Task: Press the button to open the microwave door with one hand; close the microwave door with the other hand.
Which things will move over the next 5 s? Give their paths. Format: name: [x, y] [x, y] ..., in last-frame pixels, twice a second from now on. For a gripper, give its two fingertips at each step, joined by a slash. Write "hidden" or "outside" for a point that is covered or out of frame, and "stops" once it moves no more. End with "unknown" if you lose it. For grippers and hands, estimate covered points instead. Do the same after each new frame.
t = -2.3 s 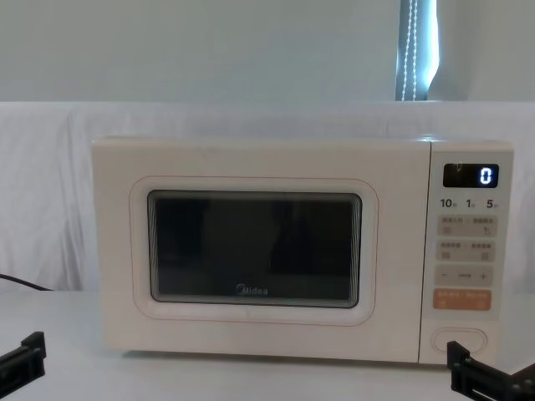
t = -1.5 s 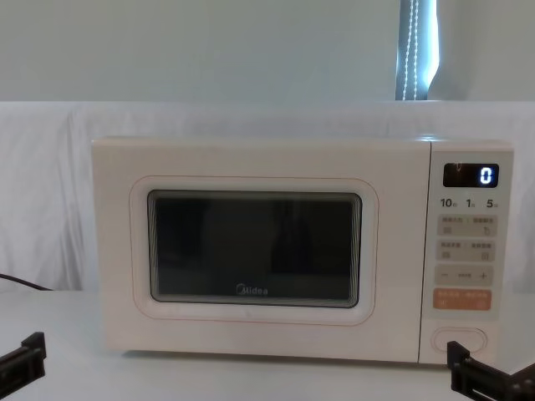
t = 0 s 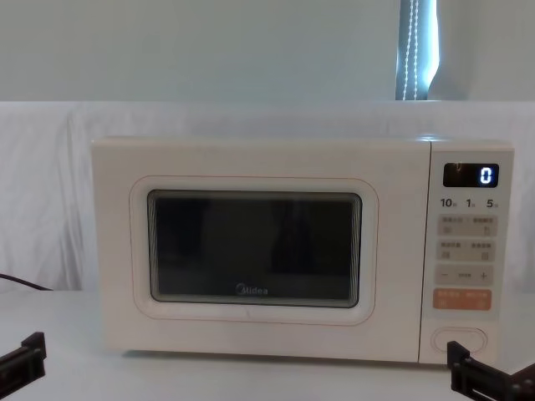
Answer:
right gripper: [455, 348]/[533, 336] [461, 346]/[532, 334] [480, 343]/[521, 335] [487, 337]/[509, 333] [482, 330]/[498, 327] [478, 322]/[487, 322] [468, 329]/[477, 329] [458, 336]/[467, 335] [451, 342]/[460, 341] [455, 340]/[463, 340] [455, 338]/[463, 338]

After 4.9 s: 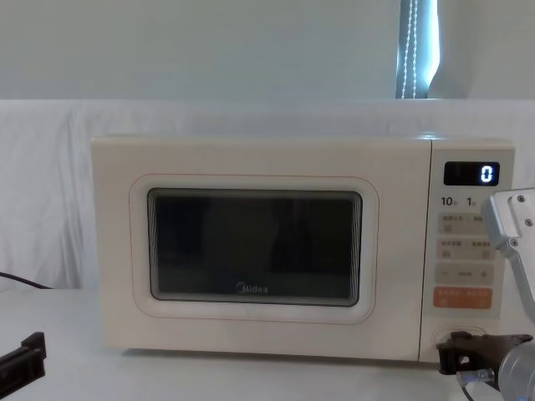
cream microwave door with window: [260, 249] [260, 249] [260, 249] [260, 249] [260, 249] [255, 263] [221, 274] [169, 277] [117, 280] [107, 281] [107, 281]
right gripper: [455, 338]/[463, 338] [456, 338]/[464, 338] [456, 338]/[464, 337] [456, 337]/[464, 336] [455, 336]/[463, 335] [455, 334]/[463, 334] [460, 333]/[468, 332] [468, 330]/[477, 330] [477, 328]/[486, 327] [509, 313]/[518, 313] [525, 317]/[533, 317]

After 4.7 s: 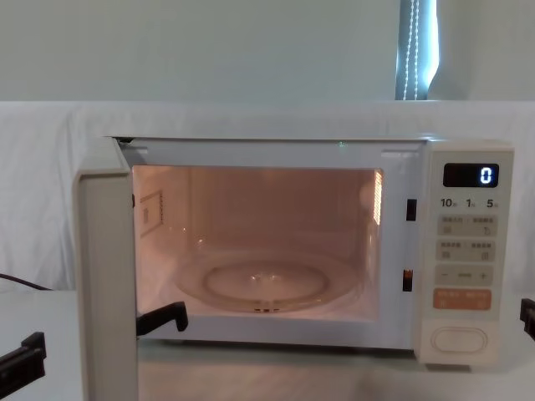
left gripper: [36, 340]/[0, 343] [36, 340]/[0, 343] [36, 340]/[0, 343] [36, 340]/[0, 343] [36, 340]/[0, 343] [36, 340]/[0, 343] [36, 340]/[0, 343] [36, 340]/[0, 343] [36, 340]/[0, 343] [25, 340]/[0, 342] [15, 339]/[0, 342]
right gripper: [525, 306]/[533, 306] [525, 324]/[533, 324] [527, 336]/[533, 336] [531, 337]/[533, 337] stops

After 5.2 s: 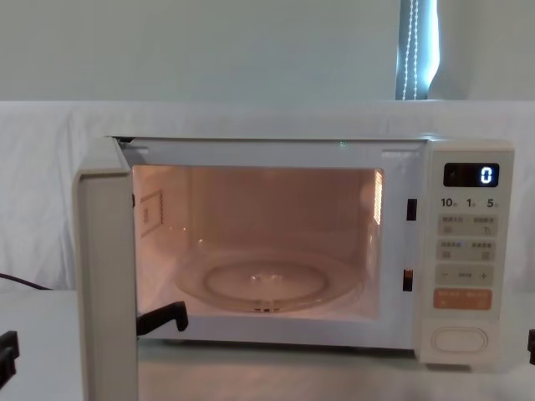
cream microwave door with window: [107, 281] [107, 281] [107, 281] [107, 281] [107, 281] [130, 281] [184, 281] [225, 277] [251, 272] [260, 265] [263, 259]
left gripper: [11, 339]/[0, 342] outside outside outside [39, 196]/[30, 196] [87, 186]/[79, 187] [153, 175]/[145, 175] [212, 175]/[205, 174] [259, 173]/[253, 172] [280, 172]/[274, 171] [283, 173]/[278, 172]

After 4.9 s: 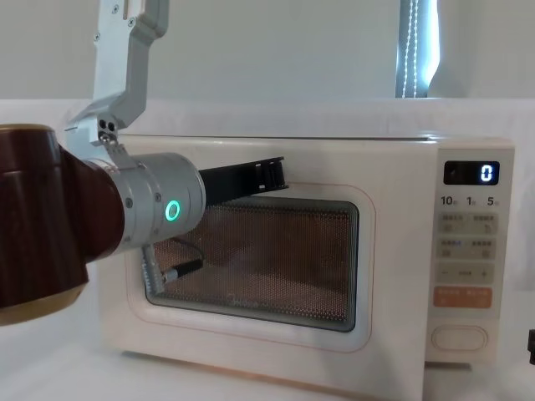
cream microwave door with window: [263, 260] [264, 257] [264, 254] [263, 253] [262, 251] stops
left gripper: [283, 173]/[278, 172] [284, 175]/[279, 174] [285, 174]/[280, 173] [286, 171]/[281, 170] [287, 169]/[282, 168] [287, 168]/[282, 167] [289, 167]/[284, 166] [291, 165]/[286, 164] [293, 164]/[288, 163] [289, 163]/[284, 162] [234, 165]/[227, 164]

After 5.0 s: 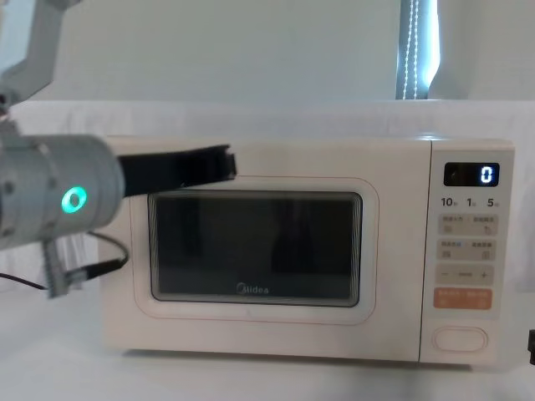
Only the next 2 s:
left gripper: [234, 165]/[227, 164] [181, 219]/[159, 217] [154, 271]/[85, 272] [133, 318]/[54, 318] [124, 329]/[43, 329]

